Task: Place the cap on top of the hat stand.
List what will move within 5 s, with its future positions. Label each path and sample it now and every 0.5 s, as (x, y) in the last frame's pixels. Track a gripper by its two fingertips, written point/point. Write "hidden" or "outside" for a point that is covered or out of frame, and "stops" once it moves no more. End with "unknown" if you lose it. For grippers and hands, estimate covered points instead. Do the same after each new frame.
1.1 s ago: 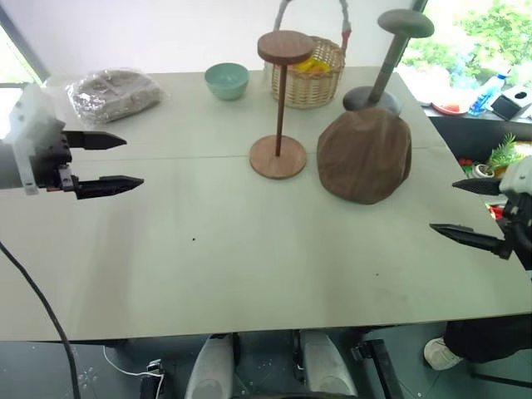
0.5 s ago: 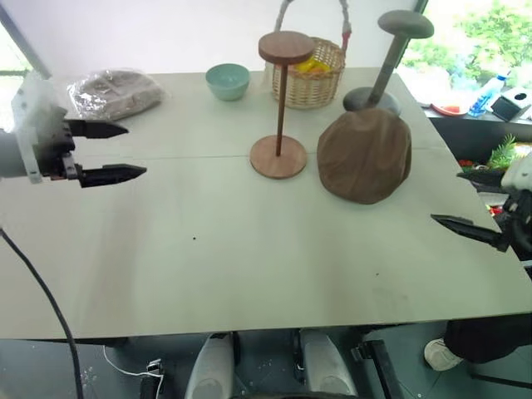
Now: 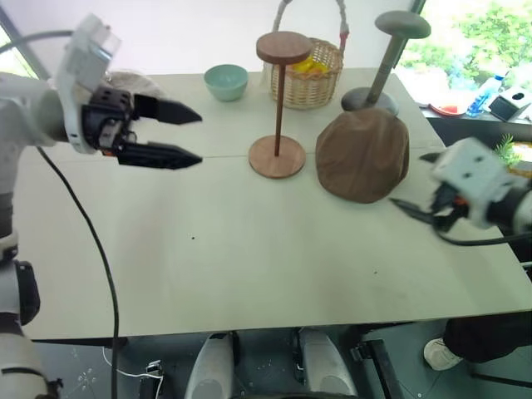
brown cap: (363, 155) (363, 155) (363, 155) (370, 124) (392, 50) hidden (262, 14) (273, 63) (270, 77) stops
left gripper: (203, 119)/(203, 160) (226, 143)/(220, 184) (231, 139)/(225, 179) (226, 126)/(224, 166) (214, 102)/(217, 142) (174, 53)/(187, 94) (116, 13)/(139, 57) (123, 17)/(145, 59) (164, 34)/(181, 78) (217, 60)/(223, 118) (260, 84)/(260, 142)
right gripper: (418, 157)/(388, 199) (375, 167)/(347, 203) (361, 169)/(345, 197) (365, 132)/(357, 153) (385, 56)/(381, 70) outside (274, 19)/(275, 31) (292, 71)/(291, 90) (306, 83)/(292, 128) (376, 74)/(353, 126) (389, 81)/(377, 121)

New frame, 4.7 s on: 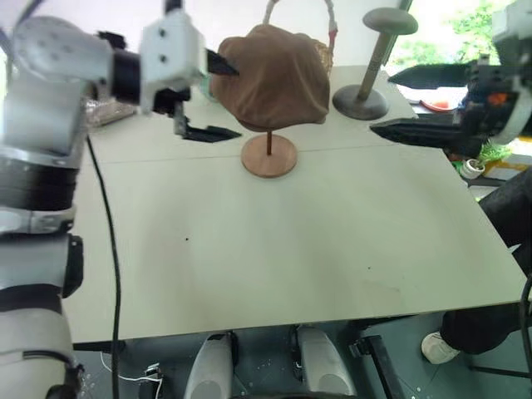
brown cap: (270, 77) (270, 77) (273, 75) (276, 72) (276, 69) (277, 64) (282, 48) (282, 44) (277, 79) (272, 87) (273, 89)
left gripper: (239, 73)/(242, 135) (274, 91)/(272, 147) (288, 98)/(286, 135) (298, 103)/(296, 116) (292, 95)/(286, 100) (273, 68)/(269, 75) (266, 44)/(262, 54) (255, 46)/(252, 57) (252, 91)/(250, 116) (199, 82)/(211, 132) (129, 100)/(151, 137)
right gripper: (387, 80)/(369, 127) (390, 82)/(382, 117) (391, 80)/(385, 114) (391, 76)/(385, 112) (391, 76)/(385, 111) (392, 75)/(386, 110) (393, 76)/(387, 111) (397, 77)/(390, 112) (404, 72)/(397, 107) (408, 67)/(398, 100) (404, 62)/(394, 91)

